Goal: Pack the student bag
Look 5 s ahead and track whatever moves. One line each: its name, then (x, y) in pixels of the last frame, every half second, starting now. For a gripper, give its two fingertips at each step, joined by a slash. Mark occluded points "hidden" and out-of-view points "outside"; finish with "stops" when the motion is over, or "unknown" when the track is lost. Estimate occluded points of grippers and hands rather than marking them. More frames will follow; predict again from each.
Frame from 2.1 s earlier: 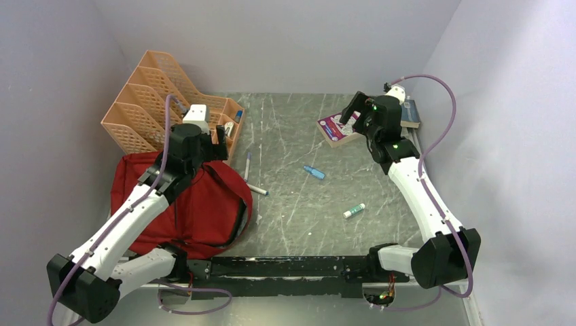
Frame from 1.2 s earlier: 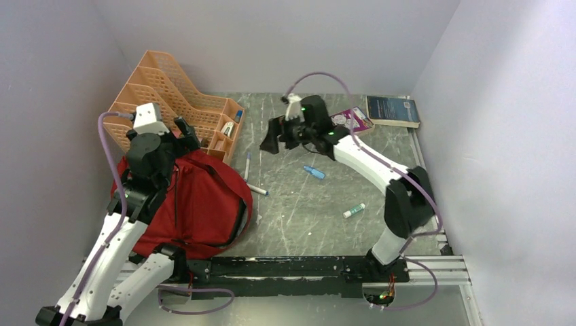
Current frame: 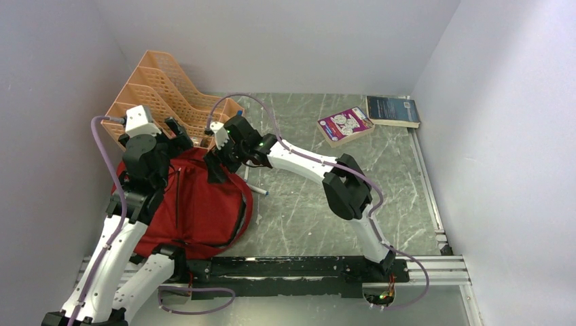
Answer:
red backpack: (183, 204) (183, 204) (182, 204) (184, 201) (193, 183) (209, 150) (258, 86) (285, 97) (278, 98) (285, 115) (287, 118)
robot's left gripper: (153, 137)/(181, 126) (154, 138)/(182, 127) (155, 138)/(183, 128) (154, 139)/(182, 128) (115, 123)/(146, 106) (80, 131)/(110, 110) (102, 128)/(133, 110) (142, 130)/(173, 120) (145, 132)/(175, 123) (170, 128)/(199, 125) (212, 124)/(237, 128)
robot's right gripper: (208, 182)/(222, 166) (206, 184)/(220, 168) (206, 187)/(217, 173) (210, 182)/(210, 181) (211, 170)/(211, 169) (228, 149)/(229, 148) (275, 95)/(277, 94) (274, 89)/(275, 89) (288, 98)/(288, 98) (303, 123)/(308, 125) (301, 125)/(321, 130)

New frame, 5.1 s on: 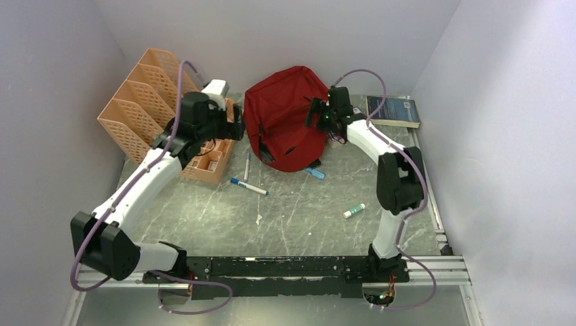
purple paperback book: (346, 126) (346, 126) (346, 126) (346, 126) (346, 126) (345, 126) (345, 129) (350, 148) (360, 169) (363, 173) (363, 173)
robot's left gripper: (220, 121)/(244, 126) (258, 111)/(281, 117) (252, 122)/(274, 131) (256, 123)/(277, 134) (255, 125)/(276, 137) (255, 126)/(276, 139) stops
robot's right gripper: (305, 123)/(326, 129) (322, 108)/(344, 118) (342, 112)/(362, 127) (356, 123)/(373, 140) (355, 129)/(367, 146) (352, 124)/(361, 138) (357, 131)/(357, 131) (363, 151)/(364, 151) (381, 165)/(386, 174) (348, 133)/(364, 149) (310, 148)/(329, 157)

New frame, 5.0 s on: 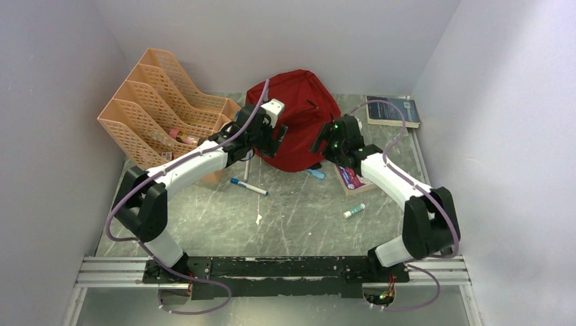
light blue highlighter: (314, 172) (314, 172) (314, 172) (314, 173) (309, 185) (300, 203) (294, 210) stops
robot's left gripper: (258, 130)/(278, 142) (257, 130)/(278, 142) (257, 130)/(278, 142) (256, 130)/(277, 142) (256, 130)/(277, 142) (249, 129)/(271, 140) (247, 130)/(269, 140) (247, 130)/(269, 140) (248, 130)/(270, 141) (260, 136)/(280, 148) (290, 146)/(302, 166)
robot's right gripper: (311, 148)/(329, 157) (315, 167)/(334, 169) (308, 171)/(324, 169) (307, 174)/(320, 171) (307, 177)/(313, 175) (295, 204)/(300, 201) (288, 194)/(305, 189) (300, 138)/(322, 152) (308, 149)/(326, 162) (315, 175)/(323, 179) (320, 173)/(322, 175)

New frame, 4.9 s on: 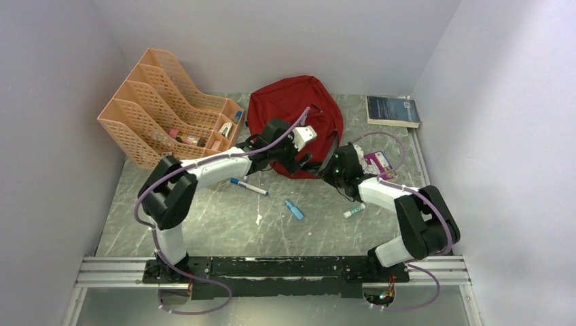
robot's left gripper: (289, 145)/(302, 164) (297, 147)/(308, 166) (303, 153)/(306, 158) (309, 114)/(309, 114) (294, 111)/(294, 112) (297, 101)/(297, 101) (291, 107)/(291, 107) (295, 104)/(295, 104) (295, 108)/(295, 108) (295, 111)/(295, 111) (289, 108)/(298, 117)
robot's right gripper: (320, 174)/(322, 175) (320, 174)/(321, 174) (319, 175)/(320, 175) (319, 179)/(319, 179) (323, 182)/(323, 182) (326, 182)/(326, 182) (328, 159)/(341, 164) (316, 139)/(332, 139) (303, 128)/(321, 120) (327, 109)/(336, 106) (330, 102)/(330, 102)

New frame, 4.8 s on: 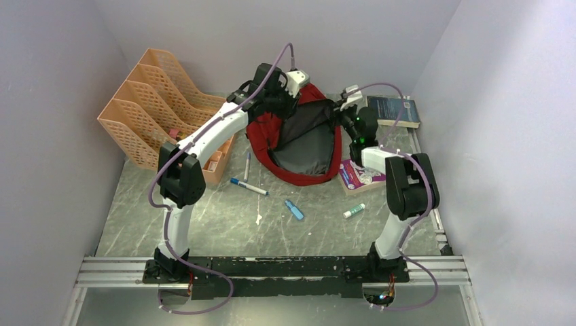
robot's left gripper: (293, 110)/(297, 114) (284, 116)/(296, 128) (278, 130)/(291, 141) (274, 138)/(288, 149) (278, 127)/(278, 127) (272, 116)/(272, 116) (265, 111)/(273, 115) (260, 117)/(270, 122) (258, 117)/(271, 122) (254, 105)/(267, 109) (279, 126)/(279, 126)
robot's right gripper: (330, 103)/(330, 103) (324, 106)/(324, 106) (326, 107)/(326, 107) (328, 107)/(328, 107) (328, 106)/(328, 106) (325, 102)/(325, 102) (324, 102)/(330, 102) (321, 104)/(332, 103) (318, 90)/(329, 89) (320, 106)/(324, 107) (313, 111)/(313, 111)

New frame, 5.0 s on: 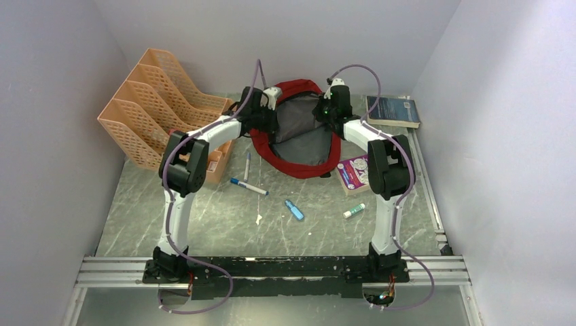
robot's left gripper: (279, 128)/(279, 128) (275, 132)/(275, 132) (272, 133)/(273, 133) (263, 106)/(275, 111) (255, 101)/(274, 107) (264, 96)/(284, 102) (316, 120)/(333, 130) (333, 130)/(349, 141) (344, 144)/(359, 155) (346, 147)/(362, 156) (356, 160)/(371, 171)
robot's right gripper: (313, 112)/(313, 112) (322, 109)/(322, 109) (331, 107)/(331, 107) (335, 98)/(337, 98) (356, 135)/(363, 140) (367, 164)/(382, 181) (366, 176)/(380, 195) (365, 172)/(374, 189) (370, 179)/(372, 182) (373, 181)/(373, 181) (378, 191)/(378, 191)

